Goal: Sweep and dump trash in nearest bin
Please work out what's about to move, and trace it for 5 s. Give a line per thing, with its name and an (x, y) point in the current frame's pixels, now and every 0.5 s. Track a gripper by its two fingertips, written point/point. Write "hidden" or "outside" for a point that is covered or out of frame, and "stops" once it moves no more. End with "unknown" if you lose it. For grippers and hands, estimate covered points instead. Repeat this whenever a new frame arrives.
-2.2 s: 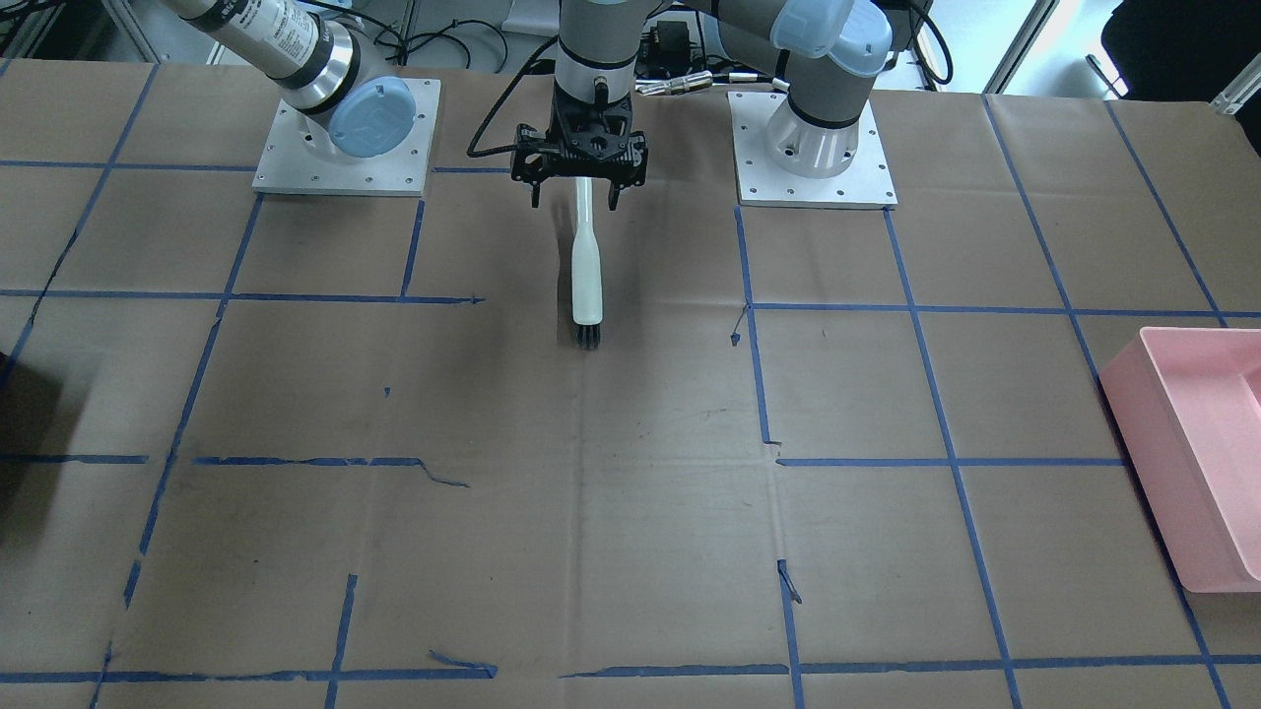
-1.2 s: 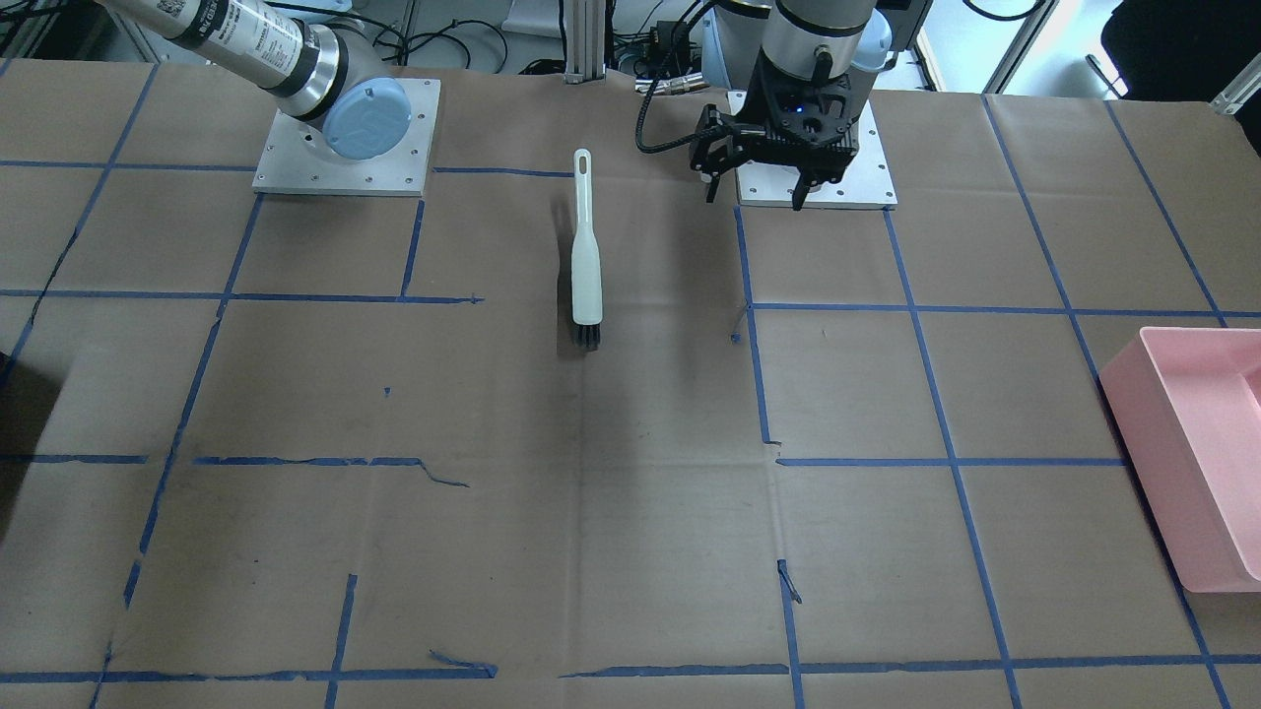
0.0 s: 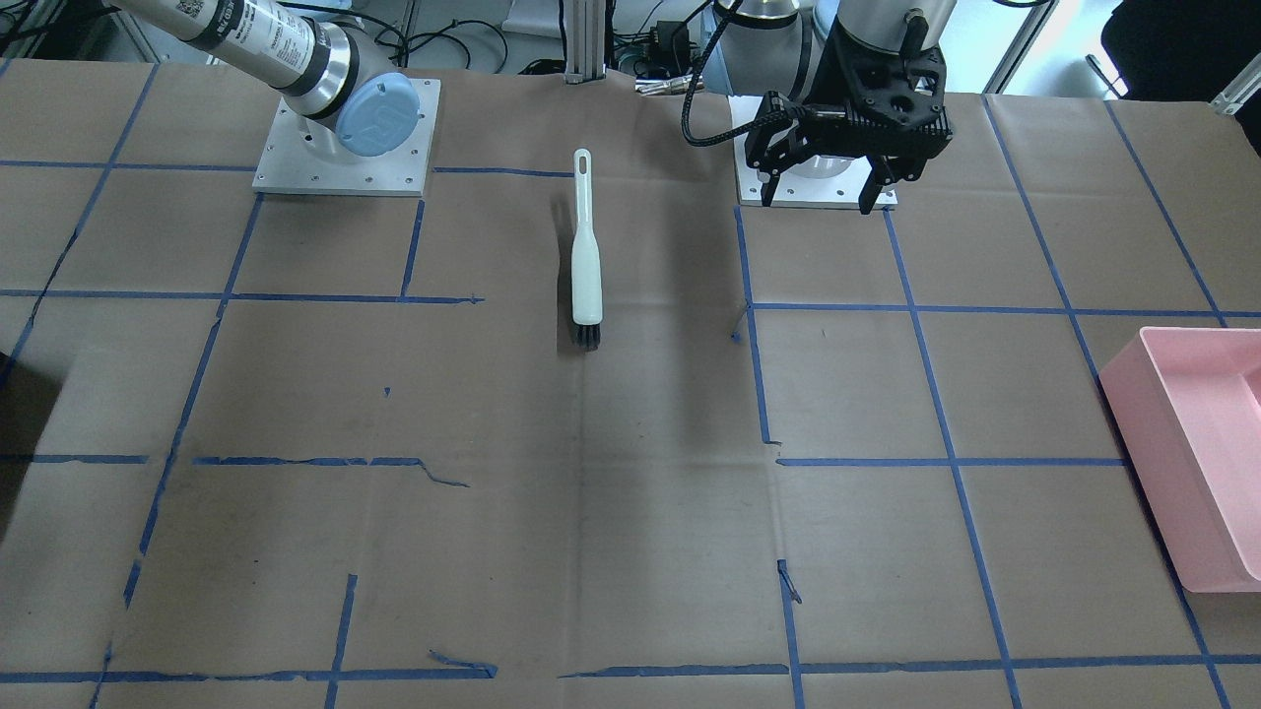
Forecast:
robot's left gripper: (862, 206)/(772, 200) (859, 208)/(770, 202) (859, 211)/(770, 204) (858, 217)/(770, 211) (872, 242)/(780, 237) (873, 250)/(782, 247) (868, 243)/(778, 242) (866, 237)/(776, 235) stops

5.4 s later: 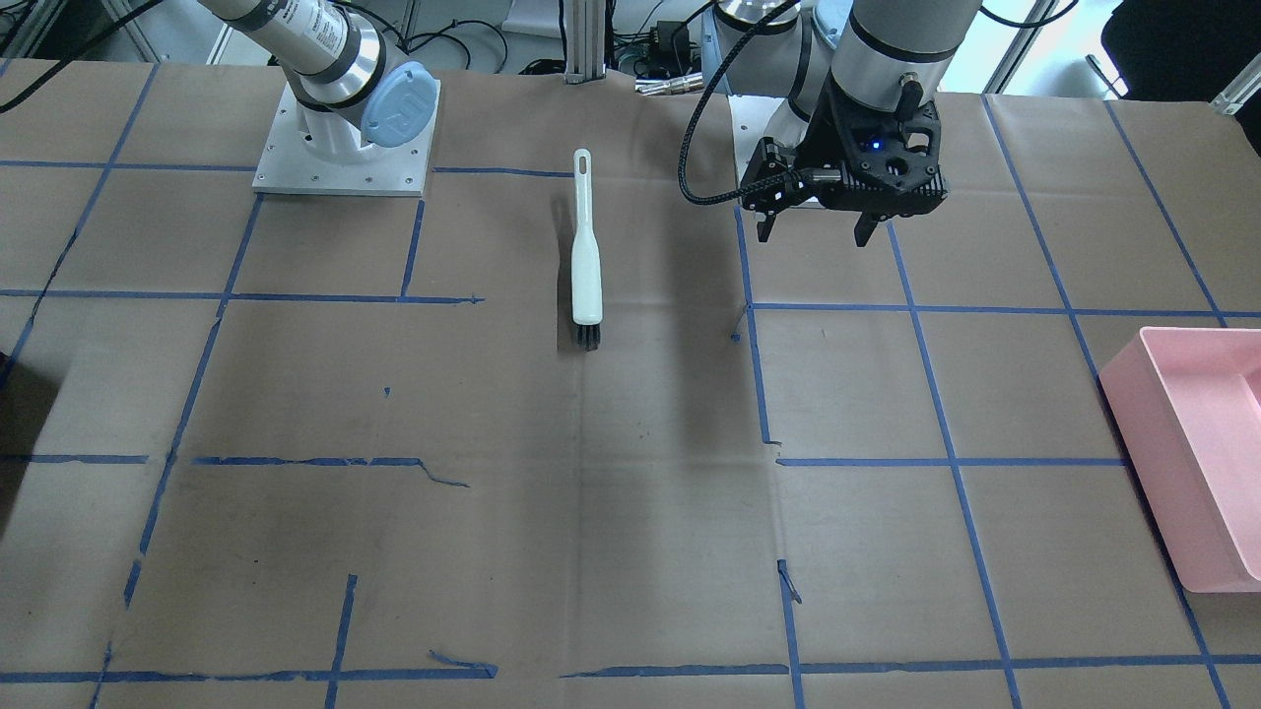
pale green dustpan: hidden hidden hidden hidden hidden hidden hidden (54, 381) (166, 427) (278, 473) (389, 500)
robot's right gripper: outside outside outside outside outside outside outside outside (34, 340)/outside (239, 351)/(203, 362) (408, 372)/(376, 381)

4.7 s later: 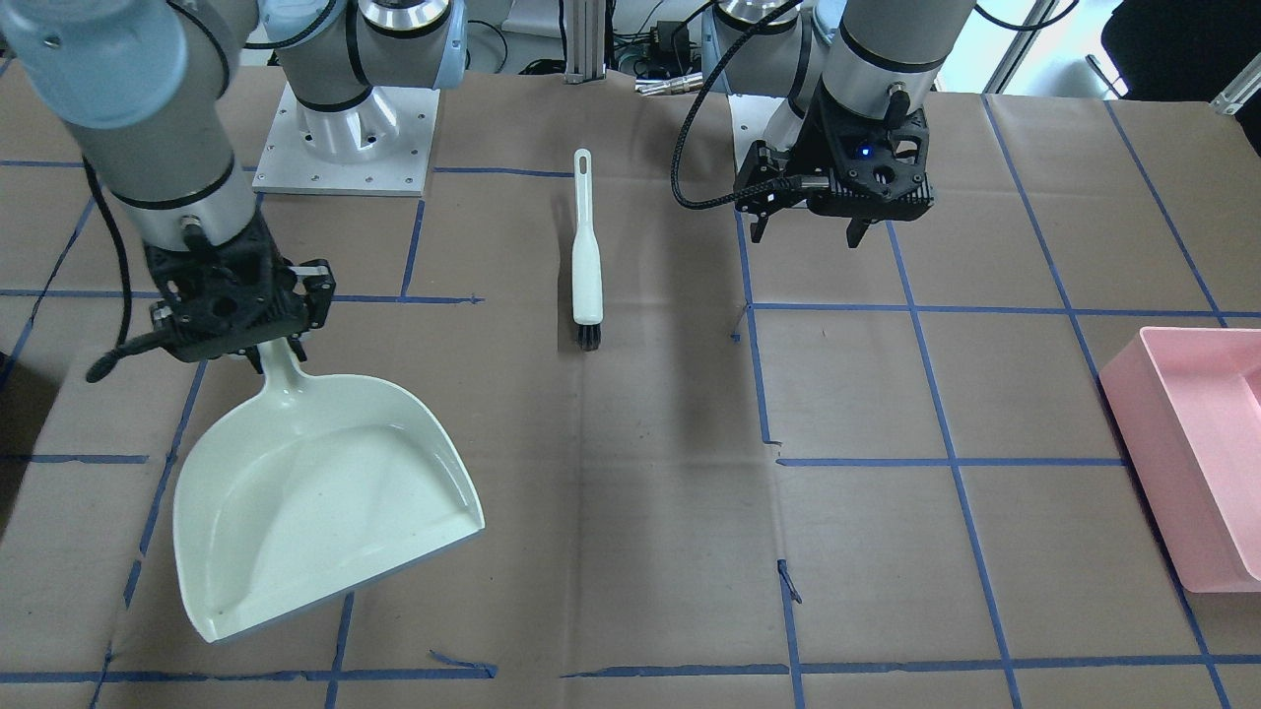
pale green dustpan: (315, 488) (425, 505) (535, 522) (587, 540) (587, 561) (584, 567) stops
robot's right gripper: (296, 356)/(262, 366) (460, 379)/(429, 386) (569, 403)/(541, 408) (589, 424)/(563, 426) (591, 451)/(565, 453) (588, 456)/(562, 458) (588, 463)/(561, 465) (606, 466)/(535, 470) (592, 442)/(512, 446) (526, 391)/(440, 394) (413, 324)/(319, 329)

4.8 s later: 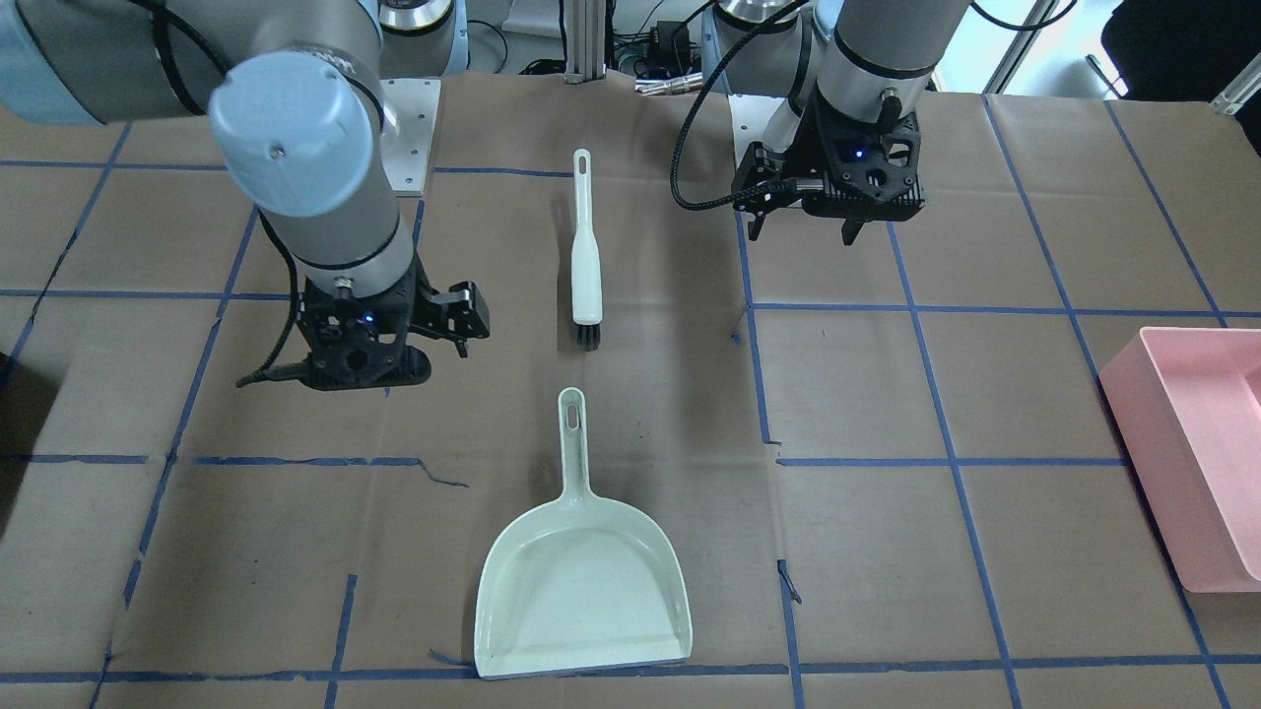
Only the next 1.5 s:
robot's right gripper: (460, 349)/(369, 355) (362, 291)/(266, 293) (359, 247)/(262, 247) (359, 245)/(262, 245)

